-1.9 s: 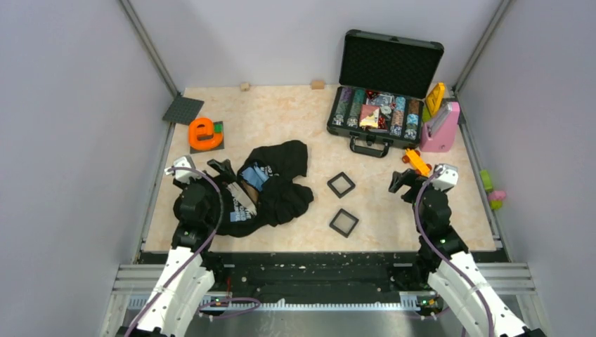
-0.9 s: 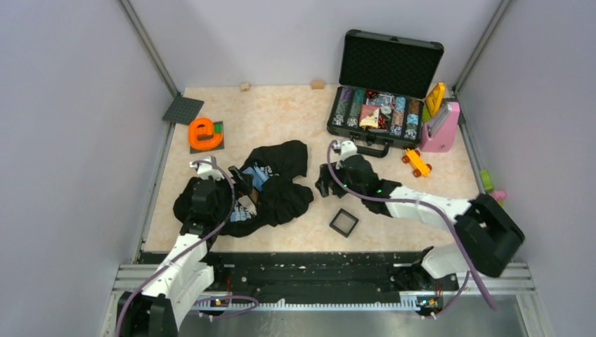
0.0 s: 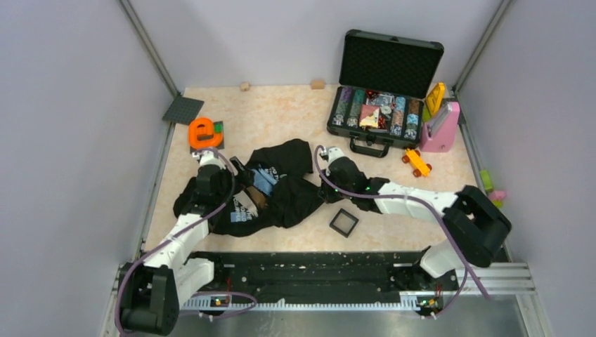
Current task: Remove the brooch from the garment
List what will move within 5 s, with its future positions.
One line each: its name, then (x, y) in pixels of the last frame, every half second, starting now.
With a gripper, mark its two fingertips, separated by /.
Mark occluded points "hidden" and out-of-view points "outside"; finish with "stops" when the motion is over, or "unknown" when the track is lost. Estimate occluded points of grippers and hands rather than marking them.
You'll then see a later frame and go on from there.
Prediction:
black printed T-shirt: (256, 189) (267, 195) (263, 194) (259, 179) (266, 177) (272, 176) (271, 176) (270, 177) (273, 184) stops
round green brooch: hidden (294, 188) hidden hidden hidden (278, 162) (278, 163) (277, 164) (291, 178) (294, 185) (292, 185)
robot's left gripper: (233, 182)/(252, 172) (231, 191)/(251, 178) (246, 192)/(246, 192) (222, 99)/(222, 99) (236, 193)/(236, 193) (231, 195)/(231, 195) (229, 196)/(229, 196) (218, 198)/(218, 198) (213, 197)/(223, 190) (259, 179)/(279, 182) (283, 178)/(296, 184)
robot's right gripper: (319, 194)/(320, 194) (335, 216)/(336, 215) (331, 208)/(332, 208) (307, 141)/(308, 140) (317, 224)/(318, 224) (294, 179)/(305, 175) (287, 164)/(296, 163) (290, 160)/(291, 160) (310, 172)/(311, 172) (302, 174)/(302, 174) (295, 176)/(296, 175)

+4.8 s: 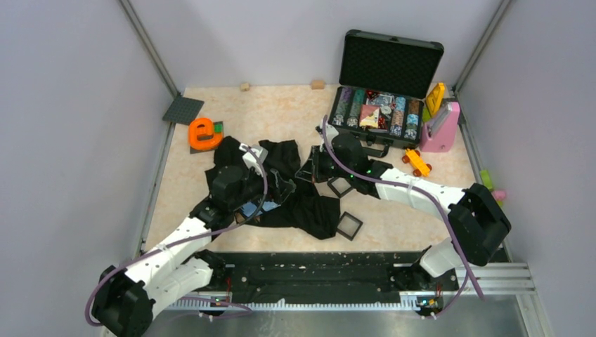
robot's left gripper: (279, 178)/(295, 185) (284, 178)/(294, 181) (284, 180)/(293, 182) (284, 184)/(285, 184) (288, 184)/(291, 185) (284, 183)/(284, 183) (283, 194)/(283, 194) stops
robot's right gripper: (296, 174)/(297, 174) (294, 175)/(295, 175) (294, 175)/(295, 175) (295, 174)/(295, 174) (295, 172)/(296, 172) (300, 172)/(301, 172) (297, 190)/(309, 180) (295, 198)/(298, 185) (292, 196)/(293, 186) (289, 192)/(289, 185) (287, 191)/(287, 190)

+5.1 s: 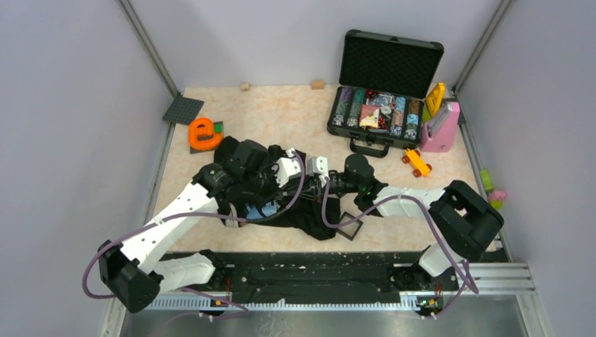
robot's left gripper: (281, 195)/(282, 197) (277, 188)/(283, 197) (282, 194)/(292, 203) (278, 195)/(290, 189) (279, 198)/(280, 185) (284, 195)/(283, 187) (285, 194)/(285, 188) (286, 192)/(286, 192) (281, 178)/(281, 178) (288, 182)/(288, 182) (293, 191)/(293, 191)
robot's right gripper: (287, 192)/(287, 191) (294, 186)/(294, 185) (295, 184)/(296, 183) (295, 194)/(295, 193) (298, 195)/(298, 194) (295, 199)/(295, 198) (293, 199)/(293, 198) (291, 208)/(293, 193) (302, 199)/(307, 181) (307, 200)/(313, 179) (301, 191)/(303, 181)

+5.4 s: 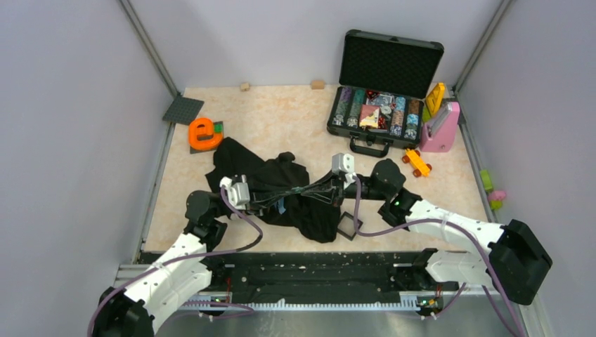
round green brooch: (297, 190) (298, 190) (298, 191) (296, 197) (294, 197) (295, 199) (297, 201) stops
robot's left gripper: (293, 189)/(293, 189) (295, 190)/(295, 190) (276, 163)/(287, 175) (290, 193)/(292, 187) (286, 203)/(287, 197) (292, 199)/(292, 199) (293, 196)/(293, 196) stops
robot's right gripper: (301, 191)/(301, 190) (301, 191)/(301, 190) (305, 190)/(305, 189) (300, 197)/(300, 196) (299, 198)/(299, 197) (298, 202)/(298, 201) (299, 205)/(306, 183) (302, 192)/(314, 185) (299, 201)/(305, 196) stops

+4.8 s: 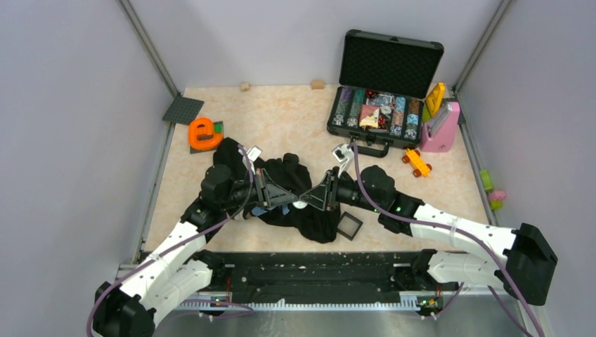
robot's right gripper: (300, 196)/(303, 194) (299, 198)/(303, 195) (298, 199)/(304, 194) (299, 198)/(302, 195) (299, 198)/(301, 196) (299, 197)/(302, 194) (301, 199)/(304, 194) (304, 205)/(311, 196) (317, 221)/(319, 215) (308, 215)/(308, 211) (301, 211)/(301, 205)

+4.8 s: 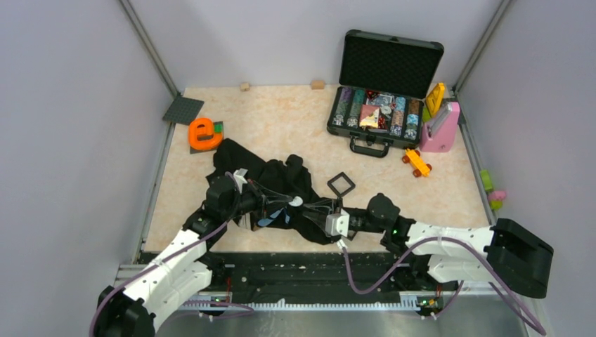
black printed T-shirt: (274, 193) (274, 193) (274, 193) (274, 193) (274, 193) (274, 193) (274, 193) (263, 180) (248, 160) (245, 156) (244, 155)
round green brooch: (295, 201) (296, 202) (298, 196) (297, 192) (292, 191) (297, 211) (305, 223) (313, 216) (322, 202) (312, 194) (304, 191)
robot's left gripper: (291, 198)/(291, 198) (292, 199)/(292, 199) (287, 199)/(292, 188) (282, 201)/(289, 200) (285, 199)/(291, 201) (289, 196)/(289, 196) (271, 179)/(271, 179) (224, 115)/(224, 115) (238, 152)/(257, 141) (271, 191)/(275, 181) (289, 198)/(290, 192)
robot's right gripper: (302, 213)/(303, 206) (298, 208)/(298, 203) (301, 201)/(301, 199) (305, 190)/(305, 189) (296, 188)/(296, 187) (298, 202)/(298, 202) (307, 227)/(307, 227) (321, 207)/(321, 206) (327, 201)/(328, 200) (315, 198)/(315, 196) (307, 196)/(307, 195)

